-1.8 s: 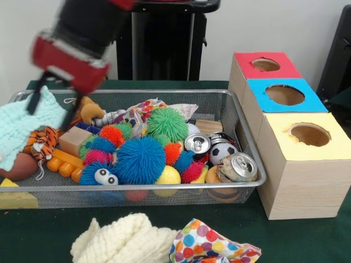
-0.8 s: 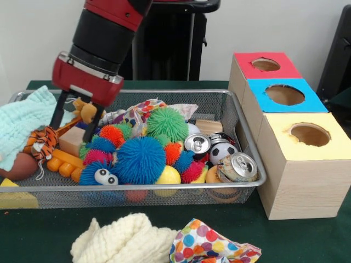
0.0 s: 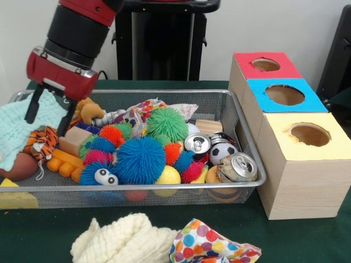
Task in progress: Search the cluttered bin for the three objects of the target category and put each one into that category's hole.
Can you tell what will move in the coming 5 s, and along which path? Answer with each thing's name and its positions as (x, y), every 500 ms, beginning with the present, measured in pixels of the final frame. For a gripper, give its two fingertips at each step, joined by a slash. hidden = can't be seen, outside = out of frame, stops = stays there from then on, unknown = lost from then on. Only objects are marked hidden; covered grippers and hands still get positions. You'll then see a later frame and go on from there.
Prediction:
multicolored spiky caterpillar toy: (108, 144) (108, 144) (108, 144) (108, 144) (108, 144) (110, 142) (113, 137) (108, 140) (106, 143) stops
gripper: (50, 132)/(27, 122) (47, 132)/(23, 122) (41, 141)/(19, 131) (39, 165)/(19, 158) (51, 202)/(30, 196) (63, 194)/(42, 188) (88, 161)/(67, 153) (67, 129)/(46, 120) (58, 107)/(38, 98) (54, 105)/(34, 95) (44, 97)/(27, 87)

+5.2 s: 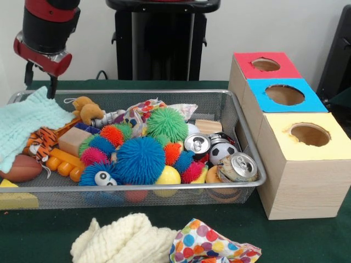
mint green cloth: (25, 124) (25, 124) (25, 125) (25, 128) (23, 137) (21, 144) (26, 144) (46, 144) (69, 142) (74, 141) (81, 136)
multicolored spiky caterpillar toy: (106, 143) (106, 143) (106, 143) (106, 143) (106, 143) (106, 143) (109, 143) (115, 143) (110, 143) stops
small brown teddy bear: (88, 110) (88, 110) (88, 110) (88, 110) (87, 109) (93, 96) (110, 102) (111, 102) (110, 102) (110, 102) hidden
striped plush tiger: (42, 144) (42, 144) (42, 144) (42, 145) (41, 147) (44, 151) (49, 152) (62, 155) hidden hidden hidden
gripper: (43, 95)/(26, 86) (48, 98)/(31, 89) (51, 117)/(34, 109) (53, 127)/(36, 120) (50, 138)/(33, 132) (41, 146)/(38, 145) (40, 147)/(40, 147) (80, 128)/(80, 128) (104, 114)/(104, 114) (95, 110)/(95, 110) (98, 102)/(98, 102)

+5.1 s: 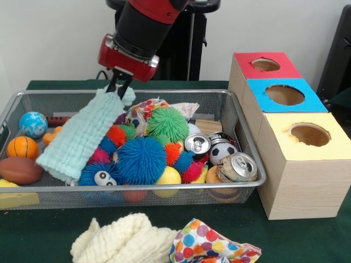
mint green cloth: (83, 135) (90, 135) (104, 141) (135, 148) (164, 159) (175, 163) (172, 173) stops
gripper: (110, 100)/(110, 100) (118, 103)/(118, 103) (140, 120)/(140, 120) (171, 138)/(171, 138) (205, 146)/(205, 146) (216, 149)/(216, 149) (216, 153)/(194, 147) (172, 159)/(148, 151) (156, 160)/(133, 153) (169, 158)/(146, 152) (159, 137)/(137, 130)

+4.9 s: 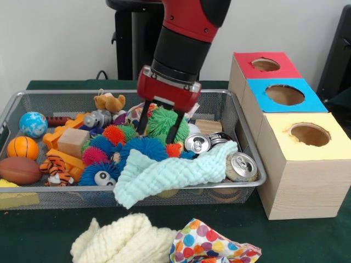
multicolored spiky caterpillar toy: (108, 144) (108, 144) (108, 144) (108, 144) (108, 144) (108, 144) (108, 144) (107, 144) (107, 144) (102, 143) (98, 141)
gripper: (166, 145)/(144, 138) (149, 126)/(128, 118) (142, 117)/(123, 110) (122, 111)/(122, 111) (122, 110)/(120, 109) (130, 114)/(109, 105) (125, 121)/(104, 112) (130, 136)/(110, 128) (150, 154)/(130, 147) (148, 160)/(128, 154) (141, 157)/(121, 151)

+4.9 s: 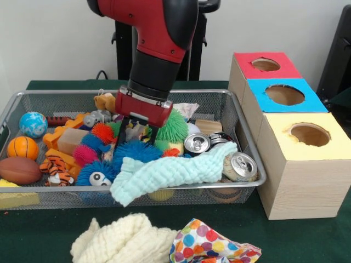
multicolored spiky caterpillar toy: (98, 141) (98, 142) (94, 142) (90, 145) (99, 145) (112, 145) (109, 145) (109, 145) (108, 132) (86, 116) (65, 98)
green spiky ball: hidden hidden hidden hidden (93, 151) (99, 150) (99, 150) (99, 151) (105, 144) (91, 132) (75, 116)
small brown teddy bear: (110, 102) hidden hidden hidden hidden (109, 102) (109, 102) (109, 102) (105, 104) (103, 105) (103, 105)
gripper: (141, 157)/(121, 151) (115, 147)/(95, 140) (94, 145)/(76, 137) (91, 152)/(73, 143) (103, 153)/(85, 145) (121, 154)/(103, 145) (109, 151)/(106, 149) (106, 151)/(106, 150) (108, 135)/(108, 135) (89, 116)/(89, 116) (61, 99)/(61, 99)

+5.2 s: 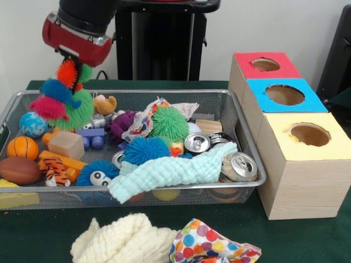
multicolored spiky caterpillar toy: (60, 90) (58, 82) (56, 96) (58, 117) (70, 140) (75, 163) (74, 180) (67, 188) (61, 193) (63, 209) (67, 232)
green spiky ball: (72, 110) (70, 103) (70, 117) (70, 136) (79, 156) (84, 177) (85, 191) (79, 200) (73, 208) (76, 218) (83, 228)
gripper: (60, 90)/(60, 90) (58, 78)/(58, 78) (57, 96)/(56, 96) (58, 116)/(58, 116) (71, 140)/(71, 140) (78, 159)/(78, 159) (76, 181)/(76, 181) (71, 187)/(71, 187) (61, 192)/(61, 192) (64, 199)/(64, 199) (74, 205)/(47, 201)

